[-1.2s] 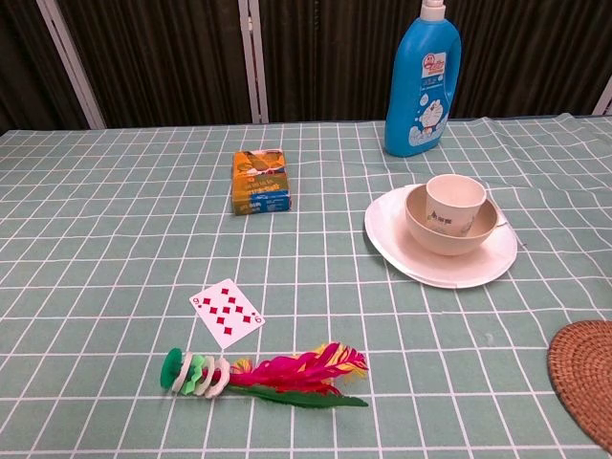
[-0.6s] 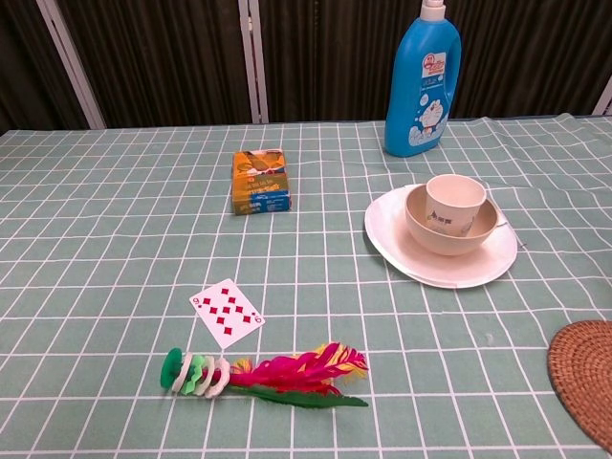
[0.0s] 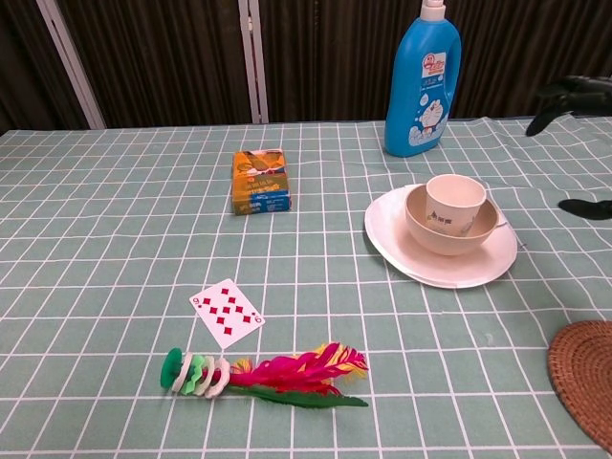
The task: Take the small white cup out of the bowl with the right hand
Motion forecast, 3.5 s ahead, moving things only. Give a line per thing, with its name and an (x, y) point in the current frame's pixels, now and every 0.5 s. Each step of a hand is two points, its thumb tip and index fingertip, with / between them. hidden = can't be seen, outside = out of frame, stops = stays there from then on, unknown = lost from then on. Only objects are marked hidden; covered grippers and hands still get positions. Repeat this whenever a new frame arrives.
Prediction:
small white paper cup: (453, 209) (453, 209) (453, 210) (454, 204) (510, 172) (599, 165) (610, 213) (610, 222)
right robot hand: (558, 204)/(528, 135) (471, 201)/(459, 171) (466, 214)/(462, 196) (465, 208)/(466, 196) (468, 192)/(469, 181) outside outside outside

